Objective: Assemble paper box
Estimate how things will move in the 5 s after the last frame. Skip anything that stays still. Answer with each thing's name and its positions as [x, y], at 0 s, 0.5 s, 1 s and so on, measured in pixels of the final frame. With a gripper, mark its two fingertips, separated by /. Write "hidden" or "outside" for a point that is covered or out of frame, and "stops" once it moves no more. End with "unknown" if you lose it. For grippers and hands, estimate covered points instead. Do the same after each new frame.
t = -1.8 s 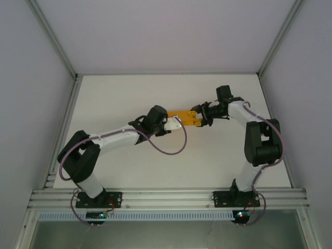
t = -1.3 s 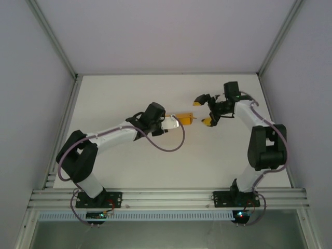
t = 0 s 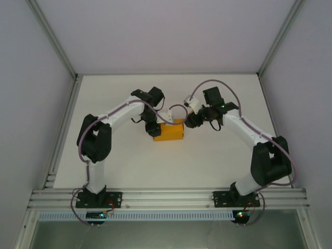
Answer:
robot's left gripper: [157, 127]/[158, 134] [157, 128]/[158, 134] [158, 128]/[160, 133] [158, 127]/[160, 134] [159, 119]/[165, 134] [147, 120]/[153, 128] [152, 122]/[152, 122] [154, 123]/[154, 123] [154, 123]/[154, 123] [154, 128]/[154, 128] [155, 127]/[155, 127]
robot's right gripper: [184, 120]/[189, 114] [184, 118]/[184, 118] [184, 118]/[184, 118] [185, 121]/[185, 121] [185, 121]/[185, 121] [184, 121]/[184, 121] [184, 121]/[184, 121] [185, 121]/[185, 121] [185, 122]/[185, 122] [185, 125]/[185, 125] [182, 127]/[190, 126]

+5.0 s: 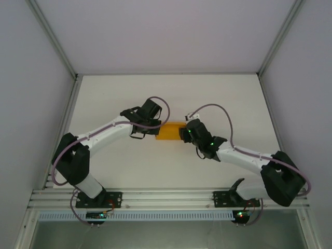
orange paper box: [171, 131] [172, 130] [172, 131] [172, 130] [172, 130] [172, 130] [170, 129] [168, 129] [168, 129] [169, 126] [170, 123]
robot's left gripper: [155, 127]/[155, 127] [156, 127]/[156, 127] [154, 128]/[158, 129] [148, 116]/[163, 119] [152, 128]/[161, 126] [158, 127]/[158, 127] [155, 124]/[158, 123] [140, 107]/[157, 107] [101, 122]/[120, 118] [98, 123]/[116, 118] [97, 123]/[116, 118]
robot's right gripper: [182, 127]/[190, 126] [180, 117]/[195, 114] [184, 121]/[194, 121] [183, 121]/[191, 121] [183, 121]/[191, 122] [186, 123]/[187, 123] [185, 121]/[187, 121] [175, 112]/[190, 107] [167, 130]/[169, 113] [169, 129]/[169, 121] [172, 119]/[172, 112]

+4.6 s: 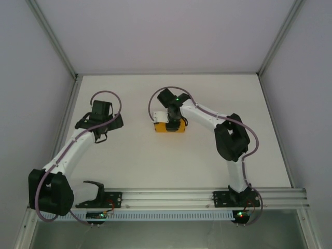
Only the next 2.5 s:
robot's left gripper: [97, 123]/[116, 118] [96, 124]/[115, 119] [96, 124]/[115, 118] [90, 127]/[109, 124] [88, 124]/[106, 121] [91, 117]/[108, 115]
robot's right gripper: [170, 126]/[170, 119] [172, 120]/[172, 112] [171, 140]/[172, 121] [212, 116]/[231, 112] [218, 120]/[235, 120] [219, 118]/[236, 118]

